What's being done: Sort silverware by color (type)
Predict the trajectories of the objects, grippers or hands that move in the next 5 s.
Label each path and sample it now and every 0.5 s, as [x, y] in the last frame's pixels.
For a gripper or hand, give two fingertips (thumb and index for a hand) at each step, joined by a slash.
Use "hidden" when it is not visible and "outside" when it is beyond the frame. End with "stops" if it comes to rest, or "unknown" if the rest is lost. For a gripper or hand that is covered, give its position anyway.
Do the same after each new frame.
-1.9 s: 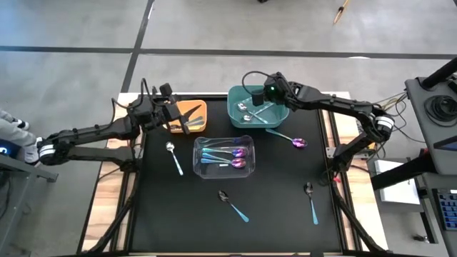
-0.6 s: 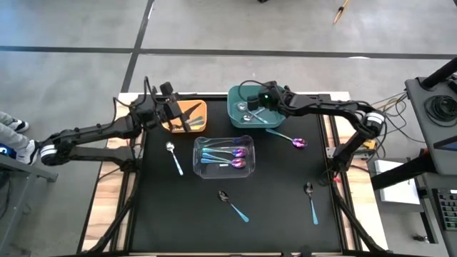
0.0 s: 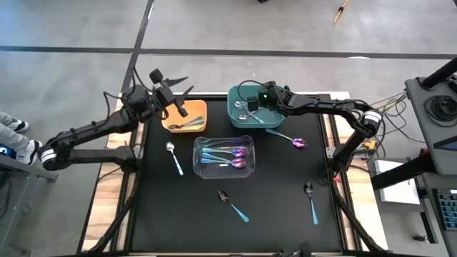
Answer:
silver spoon with pale blue handle: [255, 99] [256, 99] [258, 96] [259, 93] [259, 89] [258, 85] [249, 77] [247, 75] [246, 74] stops
hand on the left: outside outside outside outside outside outside [174, 252]/[169, 244] [187, 238]/[202, 237] [196, 237]/[216, 237] [200, 238]/[220, 239] [200, 238]/[220, 240]
robot's left gripper: [189, 78]/[193, 85] [186, 74]/[191, 82] [177, 69]/[183, 76] [177, 69]/[182, 77] [190, 66]/[194, 74] [196, 69]/[200, 77] [205, 62]/[208, 70] [232, 69]/[233, 76] [240, 73]/[240, 80] [243, 74]/[243, 79] [243, 71]/[244, 77]
robot's right gripper: [259, 96]/[259, 96] [262, 94]/[262, 94] [262, 95]/[262, 95] [262, 87]/[262, 87] [263, 86]/[263, 86] [262, 81]/[262, 81] [253, 70]/[253, 70] [248, 72]/[248, 71] [248, 70]/[248, 70] stops

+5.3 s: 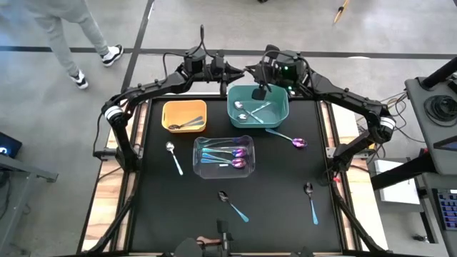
silver spoon with pale blue handle: [241, 73] [241, 73] [240, 72] [235, 71] [228, 69] [229, 69] [230, 69] [230, 69] [231, 70] [234, 71] [245, 76]
hand on the left: [200, 239]/[220, 241] [201, 239]/[220, 242] [201, 241]/[217, 243] [202, 247]/[215, 246] [201, 251]/[216, 247] [202, 251]/[217, 246] [202, 250]/[217, 245] [201, 249]/[215, 244] [199, 249]/[212, 243] [196, 251]/[205, 246] outside
hand on the right: outside outside outside outside [288, 256]/[280, 253] [284, 255]/[276, 253] [279, 254]/[270, 252] [279, 253]/[267, 250] [282, 253]/[271, 249] [287, 252]/[280, 245] outside
robot's left gripper: [243, 73]/[244, 75] [244, 72]/[244, 73] [244, 71]/[244, 71] [236, 69]/[236, 69] [231, 66]/[231, 67] [232, 67]/[232, 67] [233, 68]/[233, 68] [233, 66]/[233, 68] [230, 64]/[231, 71] [222, 60]/[221, 70] [209, 66]/[209, 75]
robot's right gripper: [245, 69]/[245, 69] [244, 69]/[246, 64] [257, 62]/[260, 56] [258, 75]/[261, 69] [240, 79]/[242, 74] [229, 79]/[231, 74] [224, 78]/[225, 72] [225, 76]/[225, 75] [225, 76]/[225, 76] [236, 79]/[236, 79] [252, 86]/[252, 85]

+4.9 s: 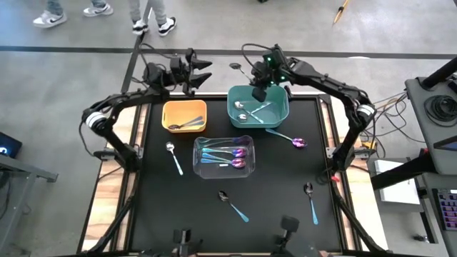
silver spoon with pale blue handle: [243, 74] [249, 84] [252, 98] [253, 103] [254, 103] [255, 103] [257, 105] stops
robot's left gripper: [212, 63]/[212, 72] [196, 69]/[198, 77] [190, 69]/[193, 78] stops
robot's right gripper: [249, 84]/[249, 83] [257, 93]/[257, 93] [263, 106]/[263, 105] [263, 110]/[263, 109] [262, 109]/[262, 108] [258, 101]/[259, 100] [260, 105]/[261, 102] [256, 98]/[258, 94] [255, 110]/[256, 109] stops

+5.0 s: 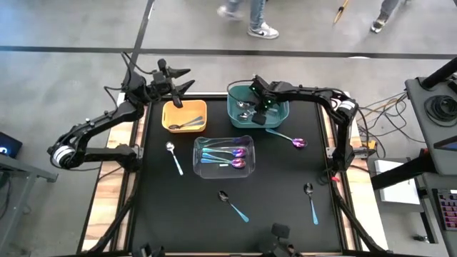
hand on the right: outside outside outside outside outside outside [295, 255]/[286, 247] [294, 253]/[284, 242] [293, 252]/[283, 238] [295, 253]/[286, 238] [296, 253]/[286, 242]
robot's right gripper: [256, 110]/[256, 110] [263, 75]/[263, 75] [257, 97]/[257, 97] [254, 113]/[254, 113] [255, 111]/[255, 111] [256, 112]/[256, 112] [257, 113]/[257, 113] [255, 114]/[254, 113] [254, 116]/[253, 110] [256, 117]/[255, 111] [257, 116]/[256, 114]

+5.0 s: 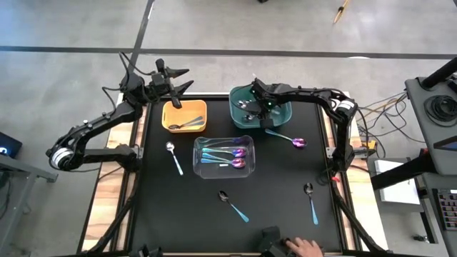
hand on the right: [296, 253]/[286, 242] [296, 254]/[286, 243] outside outside outside [302, 252]/[292, 239] [302, 253]/[293, 240] [303, 253]/[295, 240] [304, 253]/[296, 241] [308, 254]/[303, 243] [308, 256]/[303, 246]
robot's left gripper: [189, 70]/[193, 80] [189, 70]/[193, 80] [189, 70]/[193, 80] [187, 68]/[191, 77] [186, 65]/[191, 74] [177, 58]/[184, 66] stops
robot's right gripper: [257, 116]/[256, 114] [256, 113]/[256, 113] [255, 108]/[255, 108] [252, 108]/[252, 108] [256, 111]/[256, 111] [259, 110]/[259, 107] [261, 117]/[260, 112] [260, 117]/[260, 115] [261, 114]/[261, 114] [262, 116]/[262, 115] [262, 118]/[262, 118]

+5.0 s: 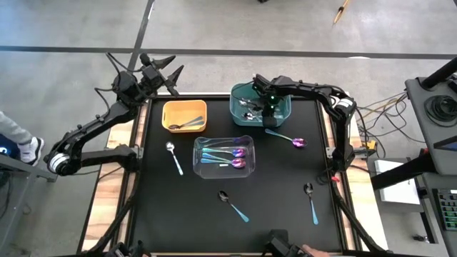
robot's right gripper: [262, 118]/[262, 118] [262, 118]/[262, 117] [262, 118]/[262, 117] [258, 115]/[258, 112] [248, 107]/[250, 105] [249, 109]/[252, 106] [248, 112]/[251, 109] [247, 114]/[250, 111] [249, 112]/[249, 111] [249, 107]/[249, 106] [247, 103]/[247, 103]

